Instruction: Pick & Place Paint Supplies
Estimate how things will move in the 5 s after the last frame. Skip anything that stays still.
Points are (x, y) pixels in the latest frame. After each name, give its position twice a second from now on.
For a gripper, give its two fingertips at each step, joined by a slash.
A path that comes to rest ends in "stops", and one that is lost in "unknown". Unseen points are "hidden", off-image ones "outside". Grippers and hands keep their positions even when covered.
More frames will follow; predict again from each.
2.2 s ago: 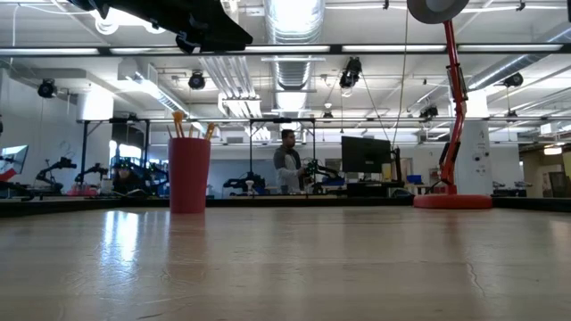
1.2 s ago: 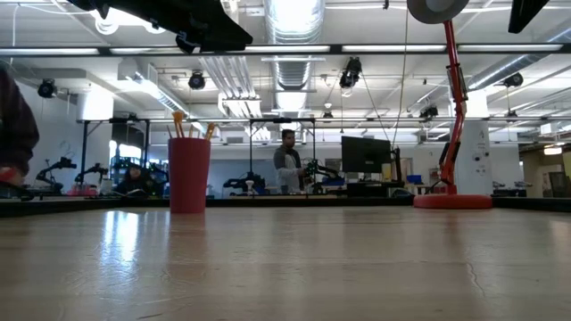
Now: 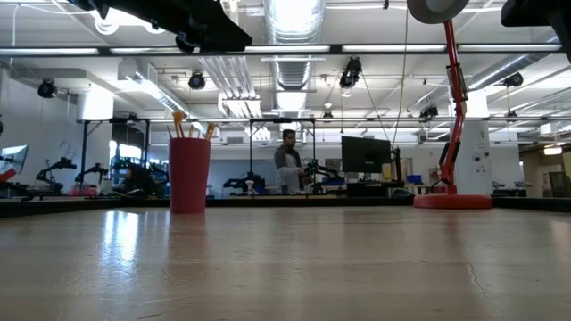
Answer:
robot's right gripper: outside outside outside outside outside outside outside outside/(567, 3) outside outside outside

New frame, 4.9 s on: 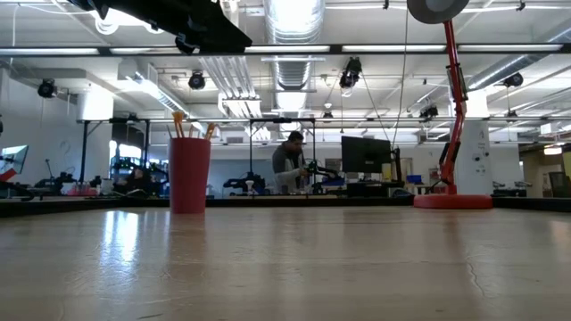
robot's right gripper: outside outside outside outside outside outside outside outside outside outside (435, 14)/(435, 14)

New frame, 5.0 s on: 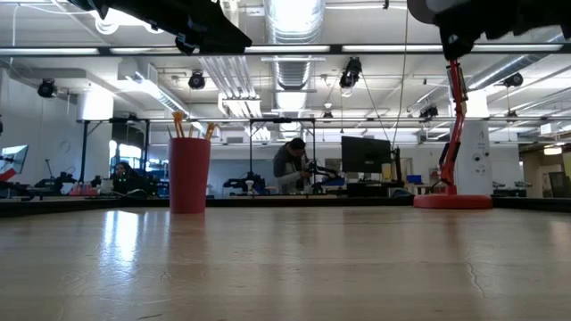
robot's left gripper: (244, 49)/(251, 43) (244, 49)/(251, 43) (243, 50)/(250, 44) (243, 51)/(250, 45) (243, 51)/(250, 45) (215, 33)/(207, 15) (163, 59)/(141, 45) (147, 84)/(124, 74) (143, 84)/(119, 74) stops
robot's right gripper: (435, 14)/(435, 14) (450, 32)/(450, 32) (460, 50)/(460, 51) (442, 85)/(442, 85) stops

